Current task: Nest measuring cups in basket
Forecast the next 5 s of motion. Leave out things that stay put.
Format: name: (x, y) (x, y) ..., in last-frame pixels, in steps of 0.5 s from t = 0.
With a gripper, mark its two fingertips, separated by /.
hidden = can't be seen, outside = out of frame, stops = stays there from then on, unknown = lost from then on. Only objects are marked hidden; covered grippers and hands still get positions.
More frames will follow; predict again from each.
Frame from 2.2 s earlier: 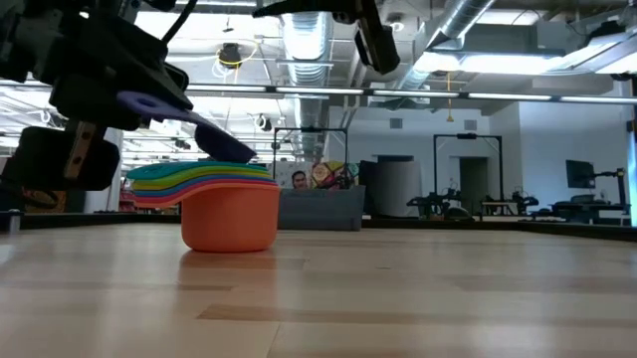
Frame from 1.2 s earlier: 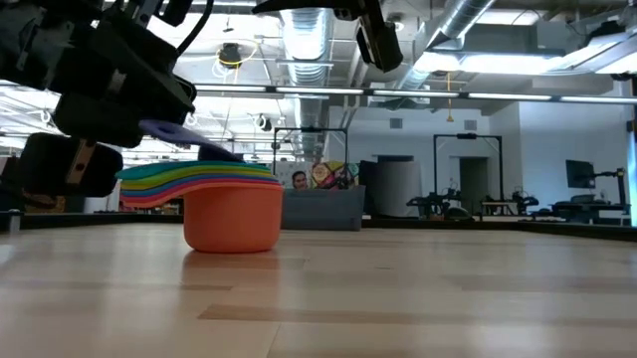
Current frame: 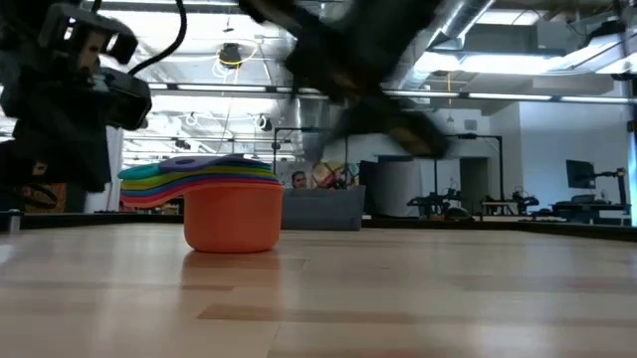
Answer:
purple measuring cup: (206, 166) (192, 167) (191, 167) (194, 167) (198, 167) (207, 167) (216, 167) (223, 167) stops
stack of colorful measuring cups: (217, 204) (217, 204) (217, 204) (220, 204) (224, 204) (229, 205) (233, 207) stops
robot's left gripper: (104, 179)/(107, 172) (109, 199)/(112, 192) (113, 196)/(116, 189) (137, 193)/(140, 186) (158, 211)/(162, 204) (189, 207)/(193, 199) (167, 178)/(172, 168) (177, 166)/(182, 156) (177, 93)/(180, 84) (168, 50)/(171, 30) (132, 149)/(149, 67)
robot's right gripper: (264, 172)/(288, 189) (258, 187)/(282, 202) (262, 188)/(286, 202) (262, 187)/(286, 202) (256, 184)/(279, 199) (255, 184)/(279, 199) (269, 193)/(293, 207) (264, 190)/(288, 204) (301, 142)/(335, 164) (406, 113)/(445, 143) (418, 74)/(459, 123)

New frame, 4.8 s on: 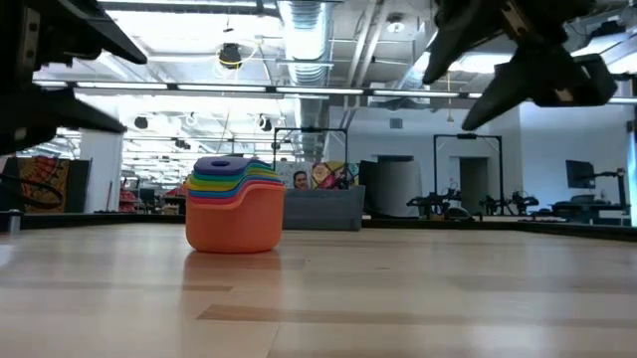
purple measuring cup: (225, 167) (225, 167) (225, 167) (225, 167) (225, 167) (226, 168) (229, 169) (231, 170) (232, 169) (235, 168) (262, 151)
stack of colorful measuring cups: (234, 207) (234, 207) (234, 207) (234, 207) (234, 207) (234, 206) (234, 205) (234, 203) (234, 203) (237, 202) (260, 183)
robot's left gripper: (133, 107)/(142, 43) (147, 182)/(166, 84) (191, 208)/(216, 114) (204, 220)/(230, 126) (230, 233)/(258, 146) (249, 227)/(277, 163) (259, 215)/(276, 179) (260, 213)/(269, 194) (260, 212)/(268, 196) (266, 201)/(273, 185) (289, 173)/(295, 155)
robot's right gripper: (421, 86)/(463, 132) (421, 67)/(461, 119) (428, 65)/(467, 120) (408, 53)/(445, 111) (394, 62)/(429, 117) (396, 63)/(430, 118) (394, 65)/(425, 120) (394, 65)/(425, 120) (393, 66)/(423, 120) (394, 63)/(423, 117) (398, 48)/(419, 93)

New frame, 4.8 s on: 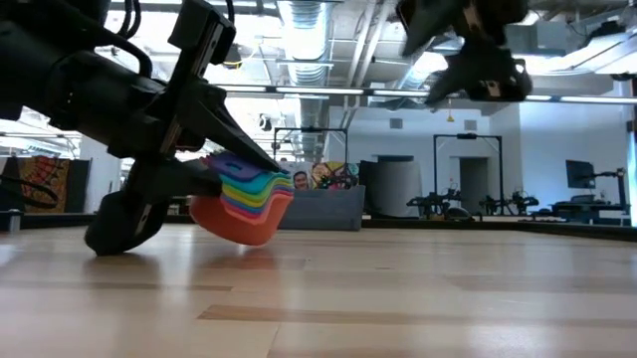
purple measuring cup: (239, 167) (296, 126) (309, 131) (320, 136) (317, 146) (313, 156) (317, 149) (323, 138) (321, 134) (330, 151) (327, 166)
stack of colorful measuring cups: (242, 200) (288, 158) (305, 157) (319, 156) (314, 165) (310, 174) (314, 168) (320, 157) (319, 153) (331, 167) (327, 182)
robot's left gripper: (275, 187)/(283, 167) (315, 140)/(319, 120) (344, 125)/(346, 111) (337, 147)/(339, 136) (324, 161)/(326, 151) (330, 165)/(333, 156) (343, 136)/(344, 127) (338, 146)/(341, 138) (331, 137)/(333, 128) (335, 151)/(337, 141) (336, 169)/(338, 160)
robot's right gripper: (401, 60)/(425, 107) (411, 39)/(427, 78) (403, 43)/(414, 72) (390, 85)/(402, 105) (392, 87)/(402, 106) (394, 86)/(402, 104) (394, 84)/(402, 103) (397, 86)/(404, 105) (397, 87)/(405, 105) (399, 89)/(407, 107) (402, 93)/(410, 110)

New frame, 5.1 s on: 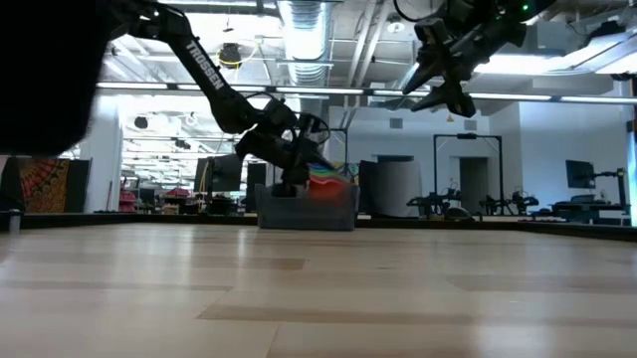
purple measuring cup: (325, 169) (321, 176) (322, 178) (325, 180) (324, 181) (325, 182) (329, 178) (330, 181) stops
stack of colorful measuring cups: (325, 185) (320, 192) (321, 195) stops
robot's left gripper: (335, 172)/(337, 163) (329, 183)/(333, 175) (331, 189)/(335, 179) (326, 191)/(335, 172) (325, 188)/(333, 169) (326, 188)/(334, 169) (329, 186)/(336, 166) (328, 186)/(335, 167) (328, 191)/(336, 172) stops
robot's right gripper: (402, 93)/(411, 111) (403, 95)/(412, 112) (403, 95)/(412, 112) (403, 95)/(412, 112) (391, 118)/(401, 133) (361, 152)/(368, 160) (345, 165)/(350, 169) (345, 178)/(349, 181) stops

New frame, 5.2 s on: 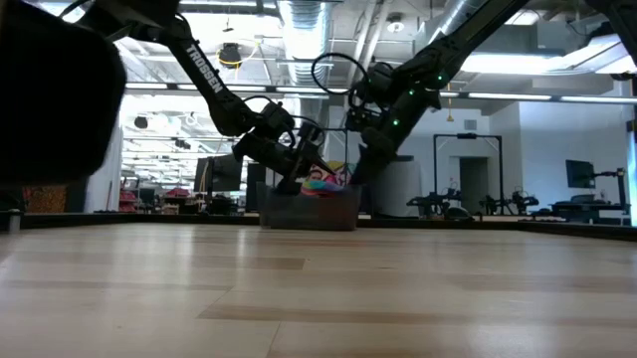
robot's left gripper: (328, 190)/(336, 171) (331, 191)/(337, 172) (337, 174)/(342, 154) (333, 173)/(337, 154) (346, 136)/(346, 117) (334, 97)/(336, 78) (303, 119)/(312, 107) (332, 67)/(335, 58) (303, 48)/(303, 48) (264, 53)/(264, 53) (242, 52)/(242, 52)
robot's right gripper: (349, 186)/(351, 187) (350, 190)/(352, 190) (349, 183)/(351, 183) (350, 182)/(351, 182) (352, 165)/(354, 167) (364, 106)/(367, 112) (356, 98)/(358, 104) (399, 54)/(400, 63) (427, 27)/(426, 34) (467, 15)/(466, 16) outside

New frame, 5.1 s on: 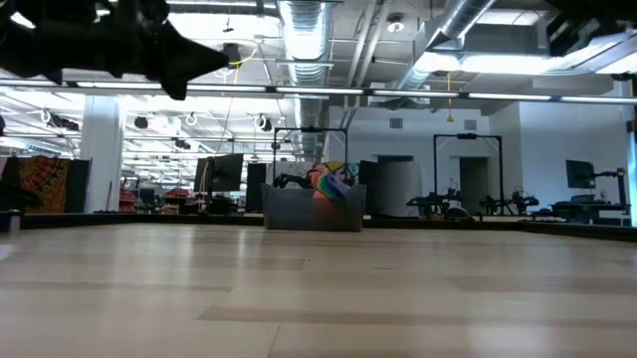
robot's left gripper: (232, 53)/(232, 53) (198, 72)/(198, 72) (179, 82)/(179, 82) (171, 87)/(171, 87) (166, 99)/(166, 99) stops
robot's right gripper: outside (529, 13)/(529, 13) (511, 52)/(511, 52) (516, 77)/(516, 77) (534, 75)/(530, 79) stops

